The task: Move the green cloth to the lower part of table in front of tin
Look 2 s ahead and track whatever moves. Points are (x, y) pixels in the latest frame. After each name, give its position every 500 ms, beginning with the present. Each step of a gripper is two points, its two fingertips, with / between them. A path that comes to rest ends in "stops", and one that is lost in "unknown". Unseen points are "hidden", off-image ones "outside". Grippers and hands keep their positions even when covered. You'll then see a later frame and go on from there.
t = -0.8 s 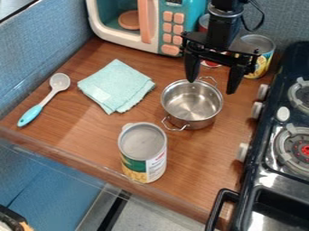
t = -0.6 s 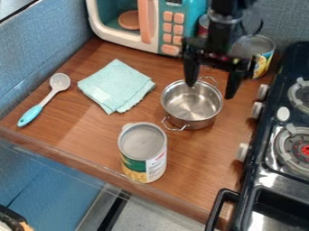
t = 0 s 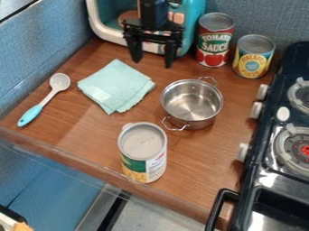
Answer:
light green cloth: (116, 86) (116, 86) (116, 88) (101, 108) (83, 129)
black robot gripper: (137, 62)/(168, 68) (116, 74)/(144, 80) (103, 82)/(128, 90) (87, 101)/(114, 109) (69, 120)/(98, 127)

